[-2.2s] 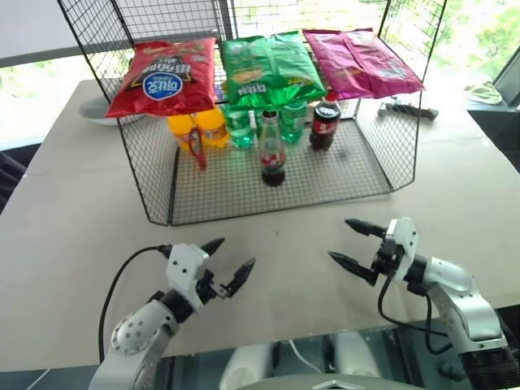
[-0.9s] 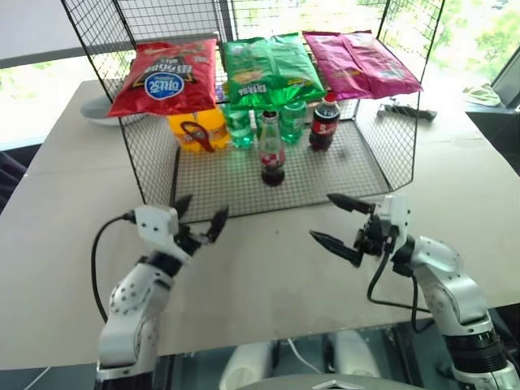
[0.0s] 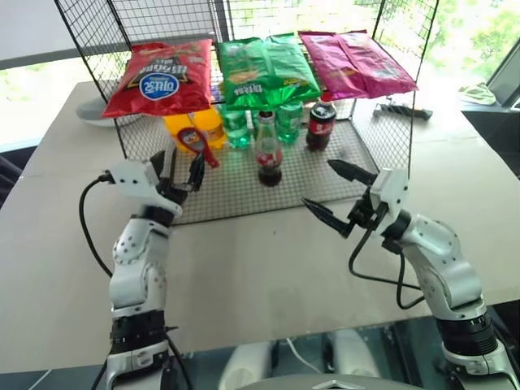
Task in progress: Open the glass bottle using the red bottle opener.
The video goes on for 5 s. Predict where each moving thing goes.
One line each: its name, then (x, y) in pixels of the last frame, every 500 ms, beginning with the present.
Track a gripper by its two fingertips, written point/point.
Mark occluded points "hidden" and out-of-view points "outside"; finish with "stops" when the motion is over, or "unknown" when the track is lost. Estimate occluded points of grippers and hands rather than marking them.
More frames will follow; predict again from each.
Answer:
red bottle opener: (197, 145) (200, 142) (203, 139) (219, 145) (252, 168) (285, 205) (290, 210) (314, 185) (331, 158) (335, 135) (324, 137)
left gripper: (163, 150)/(201, 152) (169, 135)/(201, 135) (196, 144)/(204, 141) (214, 151)/(221, 148) (247, 173)/(254, 171) (281, 207)/(287, 208) (286, 210)/(293, 213) (276, 198)/(290, 209) (260, 173)/(283, 191) (246, 136)/(277, 157) (262, 134)/(288, 150)
right gripper: (327, 161)/(301, 198) (327, 160)/(302, 196) (328, 159)/(302, 196) (324, 163)/(299, 200) (315, 184)/(294, 217) (300, 216)/(289, 245) (293, 230)/(290, 238) (314, 205)/(310, 210) (329, 177)/(323, 181) (330, 154)/(324, 158) (321, 156)/(315, 160)

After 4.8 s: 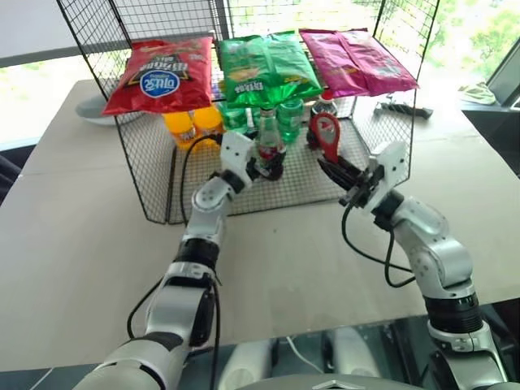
red bottle opener: (327, 136) (321, 137) (327, 137) (328, 136) (328, 138) (327, 138) (325, 139) (324, 139) (308, 153) (286, 173) (283, 173)
glass cola bottle: (270, 149) (271, 147) (271, 185) (274, 206) stops
red bottle cap: (267, 110) (270, 111) (271, 149) (272, 171) stops
left gripper: (260, 131)/(286, 151) (264, 138)/(292, 148) (263, 173)/(294, 193) (268, 182)/(301, 210) (269, 176)/(304, 206) (271, 170)/(302, 204) (266, 177)/(296, 205) (265, 183)/(292, 204) stops
right gripper: (323, 155)/(317, 159) (318, 156)/(312, 160) (324, 156)/(318, 161) (325, 154)/(318, 158) (324, 156)/(318, 160) (324, 156)/(317, 160) (323, 156)/(317, 160) (322, 156)/(315, 160) (309, 162)/(304, 167) (293, 169)/(290, 175) (294, 166)/(290, 173)

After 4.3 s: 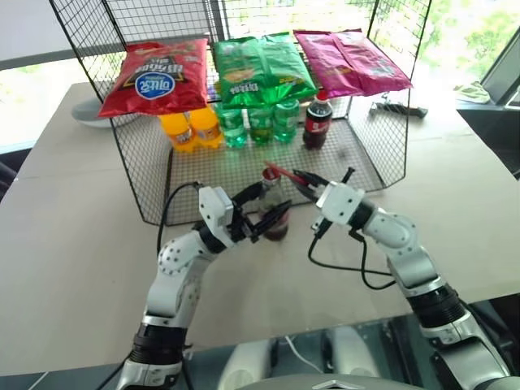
red bottle opener: (287, 173) (284, 173) (282, 173) (279, 173) (279, 173) (278, 172) (280, 172) (294, 149) (311, 122) (327, 119) (331, 124)
left gripper: (265, 183)/(292, 201) (265, 183)/(291, 200) (264, 183)/(291, 200) (264, 183)/(290, 199) (264, 183)/(291, 199) (263, 184)/(290, 199) (265, 184)/(292, 200) (266, 183)/(292, 200) (266, 183)/(292, 199) (266, 185)/(293, 206) (265, 188)/(294, 219)
right gripper: (293, 170)/(289, 176) (294, 167)/(290, 174) (294, 164)/(290, 171) (294, 160)/(291, 167) (294, 157)/(291, 165) (293, 155)/(290, 162) (294, 149)/(291, 156) (307, 134)/(303, 143) (323, 117)/(317, 127) (335, 120)/(329, 129) (341, 128)/(334, 135)

